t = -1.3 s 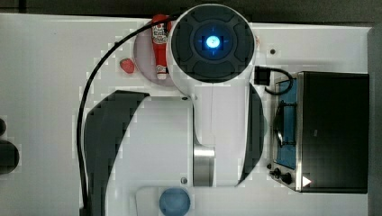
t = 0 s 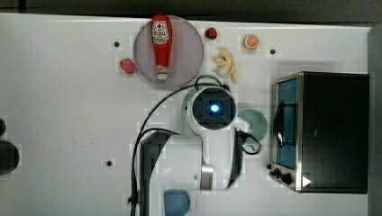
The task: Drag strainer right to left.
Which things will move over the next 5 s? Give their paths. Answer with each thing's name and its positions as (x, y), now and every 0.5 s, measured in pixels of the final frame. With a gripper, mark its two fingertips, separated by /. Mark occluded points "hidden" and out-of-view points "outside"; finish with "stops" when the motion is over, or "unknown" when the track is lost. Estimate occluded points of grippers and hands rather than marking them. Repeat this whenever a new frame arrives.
green oval strainer: (207, 122) (207, 122) (205, 125) (201, 126) (181, 128) (150, 126) (124, 123) (113, 125) (97, 126) (77, 125) (72, 128)
gripper: (207, 141)/(199, 113) (195, 153)/(192, 128) (187, 150)/(184, 126) (183, 142)/(182, 118) (164, 146)/(162, 122) (136, 143)/(133, 120) (117, 140)/(114, 116) (101, 140)/(102, 116) (81, 135)/(83, 112) (60, 140)/(60, 116) (66, 153)/(61, 128)

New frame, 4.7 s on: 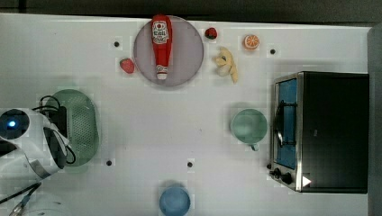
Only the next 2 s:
gripper: (57, 147)/(56, 123) (71, 147)/(61, 122) (176, 99)/(150, 62) (322, 147)/(306, 103) (276, 139)/(253, 103)

